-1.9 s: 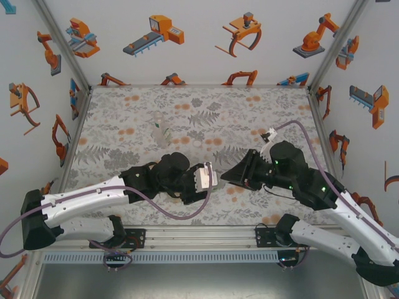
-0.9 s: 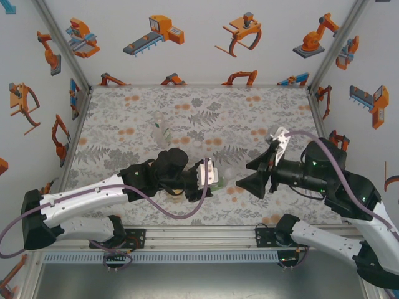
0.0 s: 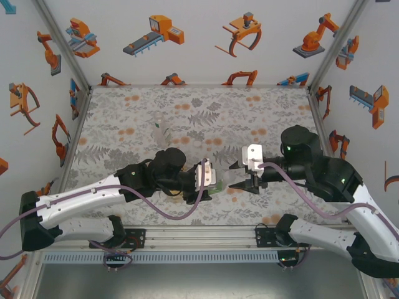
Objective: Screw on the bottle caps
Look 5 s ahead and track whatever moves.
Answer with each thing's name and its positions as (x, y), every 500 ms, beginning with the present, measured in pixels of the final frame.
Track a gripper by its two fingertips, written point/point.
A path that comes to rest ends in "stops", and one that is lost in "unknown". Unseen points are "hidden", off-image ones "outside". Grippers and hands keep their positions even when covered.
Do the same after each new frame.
green-label clear bottle: (211, 184) (212, 184) (212, 184) (211, 185) (211, 184) (211, 181) (211, 178) (212, 177) (212, 177) (219, 174) (232, 162)
robot's left gripper: (218, 181)/(218, 196) (219, 183)/(218, 198) (218, 183)/(218, 198) (218, 182)/(218, 198) (217, 180)/(217, 196) (216, 173)/(218, 188) (216, 171)/(219, 185) (217, 170)/(220, 184) (217, 171)/(220, 186) (216, 166)/(220, 185) (208, 158)/(216, 176)
robot's right gripper: (226, 183)/(225, 166) (226, 181)/(226, 167) (224, 180)/(224, 168) (223, 181)/(223, 167) (221, 174)/(223, 165) (229, 159)/(234, 161) (229, 154)/(236, 160) (229, 152)/(237, 157) (230, 152)/(237, 155) (231, 152)/(238, 154) (243, 139)/(251, 140)

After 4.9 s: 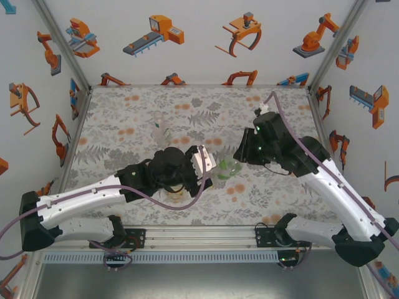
green-label clear bottle: (229, 167) (247, 141) (249, 116) stops
white bottle cap: hidden (252, 129) (251, 105) stops
robot's left gripper: (211, 160)/(218, 179) (184, 152)/(198, 162) (171, 167)/(186, 172) (166, 173)/(181, 175) (166, 173)/(181, 176) (166, 174)/(183, 177) (170, 174)/(187, 177) (172, 177)/(189, 180) (175, 180)/(190, 182) stops
robot's right gripper: (239, 143)/(247, 145) (250, 117)/(259, 118) (249, 96)/(257, 96) (250, 95)/(257, 94) (248, 95)/(258, 94) (249, 89)/(261, 89) (249, 107)/(261, 108) (251, 141)/(263, 144) (255, 150)/(266, 153) (255, 152)/(267, 155) (256, 153)/(267, 156)

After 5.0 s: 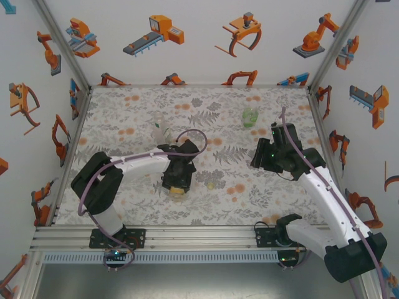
yellow-label bottle: (179, 176) (186, 172) (186, 168) (177, 166) (169, 166) (162, 166) (156, 166) (153, 166) stops
robot's left gripper: (177, 180)/(188, 182) (188, 171)/(199, 175) (186, 173)/(195, 179) (178, 170)/(186, 178) (170, 168)/(178, 175) (164, 166)/(172, 173) (155, 166)/(164, 172) stops
robot's right gripper: (256, 153)/(267, 156) (255, 154)/(266, 158) (246, 161)/(257, 164) (233, 164)/(244, 165) (215, 169)/(225, 169) (206, 170)/(215, 169) (204, 171)/(213, 171) stops

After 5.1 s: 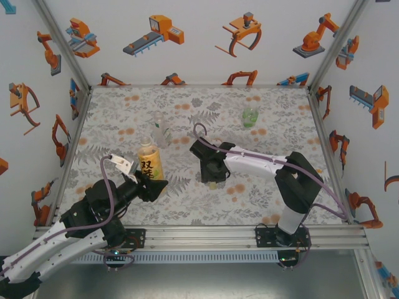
robot's right gripper: (206, 172)/(215, 171) (207, 173)/(216, 173) (206, 174)/(215, 174) (206, 175)/(215, 175) (207, 176)/(216, 175) (208, 175)/(218, 175) (208, 176)/(218, 175) (209, 178)/(217, 177) (209, 178)/(213, 178) (211, 175)/(216, 177) (217, 171)/(226, 174)

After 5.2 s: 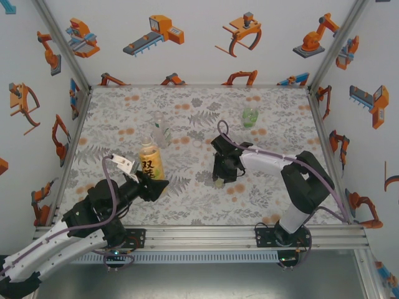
yellow-label bottle: (152, 166) (152, 166) (153, 166) (153, 166) (155, 167) (165, 170) (178, 177) (190, 186) (191, 189) (192, 191) (193, 194)
yellow bottle cap: (219, 183) (219, 183) (219, 184) (219, 184) (220, 184) hidden hidden (226, 179) (223, 182) (220, 185) (217, 188)
robot's left gripper: (154, 166)/(164, 172) (153, 167)/(163, 172) (155, 167)/(164, 173) (155, 167)/(164, 173) (155, 167)/(165, 173) (165, 171)/(174, 178) (181, 178)/(186, 190) (188, 185)/(189, 199) (188, 191)/(187, 206) (189, 192)/(188, 207) (191, 192)/(190, 206)
robot's right gripper: (217, 170)/(226, 172) (215, 172)/(224, 172) (215, 173)/(223, 173) (215, 174)/(223, 174) (215, 174)/(222, 174) (215, 167)/(222, 167) (215, 165)/(221, 161) (222, 177)/(224, 169) (215, 184)/(215, 175) (213, 188)/(213, 179) (215, 189)/(215, 179)

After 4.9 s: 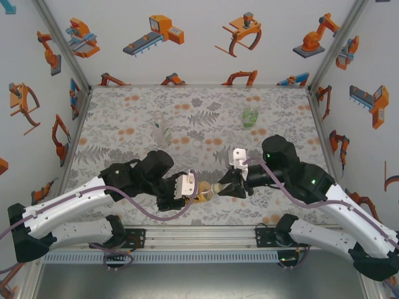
robot's left gripper: (191, 192)/(190, 206) (193, 194)/(191, 208) (192, 193)/(191, 207) (191, 192)/(191, 206) (192, 192)/(191, 206) (199, 190)/(198, 204) stops
robot's right gripper: (215, 188)/(215, 179) (215, 189)/(215, 180) (214, 183)/(216, 176) (215, 174)/(220, 175) (217, 172)/(223, 177) (219, 162)/(230, 165) (222, 164)/(230, 157) (220, 187)/(220, 171) (220, 189)/(220, 176) (219, 186)/(219, 176) (218, 177)/(221, 170)

